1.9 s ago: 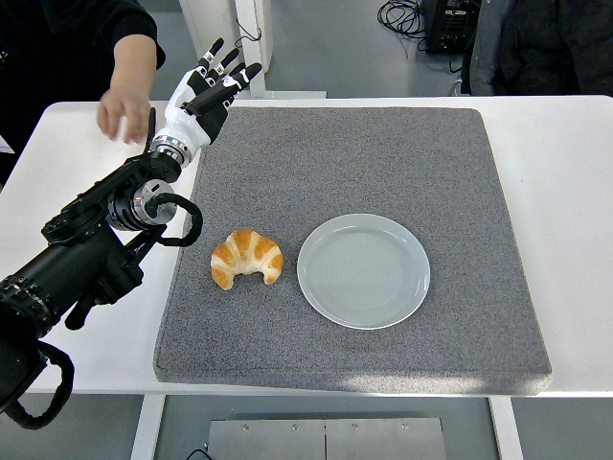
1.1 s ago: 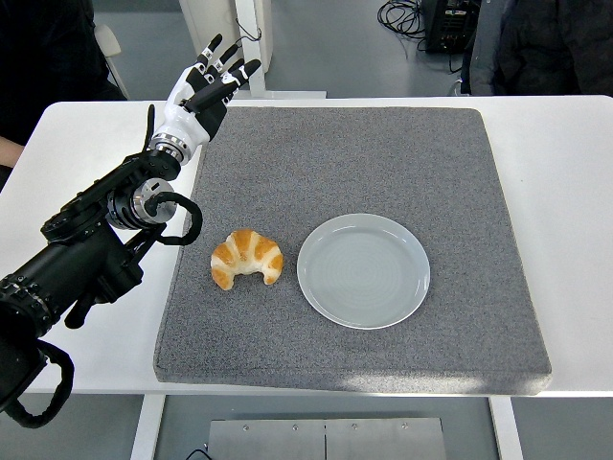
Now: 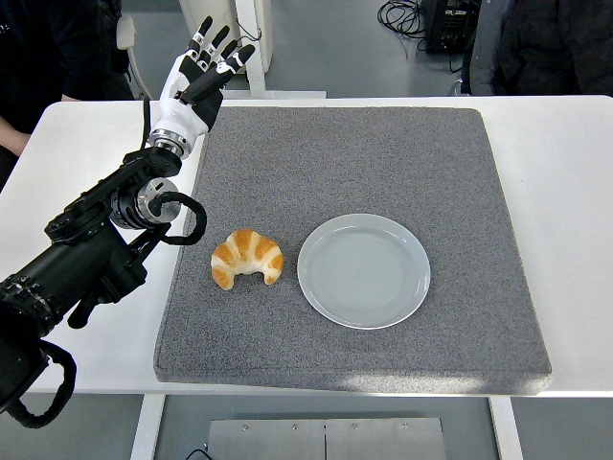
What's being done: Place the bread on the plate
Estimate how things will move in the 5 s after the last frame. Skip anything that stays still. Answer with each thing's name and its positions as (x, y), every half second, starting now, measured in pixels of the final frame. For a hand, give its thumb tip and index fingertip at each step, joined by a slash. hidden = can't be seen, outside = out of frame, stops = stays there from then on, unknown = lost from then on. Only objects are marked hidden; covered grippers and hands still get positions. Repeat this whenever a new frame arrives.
croissant: (247, 257) (247, 257) (247, 257) (247, 257) (247, 257) (247, 257) (247, 257) (247, 257) (246, 251) (241, 204) (236, 149)
white and black robot hand: (253, 48)/(211, 18) (273, 41)/(231, 2) (258, 74)/(234, 3) (243, 141)/(245, 57) (234, 217)/(259, 134) (233, 263)/(273, 182) (245, 279)/(282, 201) (255, 282)/(289, 210) (259, 270)/(280, 240) (252, 221)/(277, 194) (248, 168)/(274, 140)

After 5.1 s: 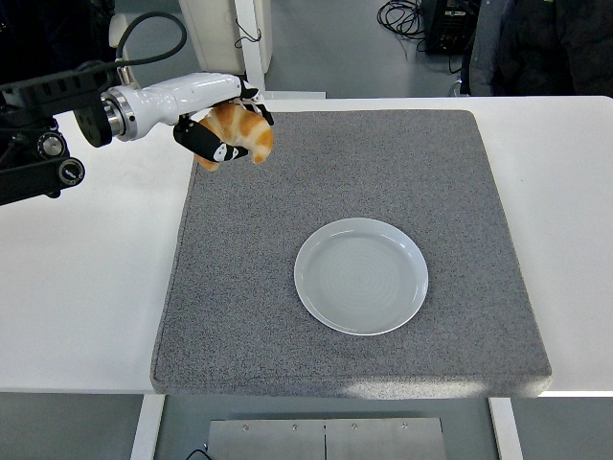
croissant: (235, 132) (246, 75) (340, 76) (383, 136) (389, 221) (369, 261) (360, 265) (359, 263) (361, 255) stops
white and black robot hand: (246, 152)/(273, 124) (258, 97)/(288, 66) (351, 99)/(382, 67) (390, 157)/(424, 131) (393, 236)/(429, 218) (374, 277)/(407, 261) (366, 281)/(398, 264) (363, 280)/(398, 259) (365, 273)/(410, 238) (369, 262)/(410, 207) (366, 181)/(379, 107)

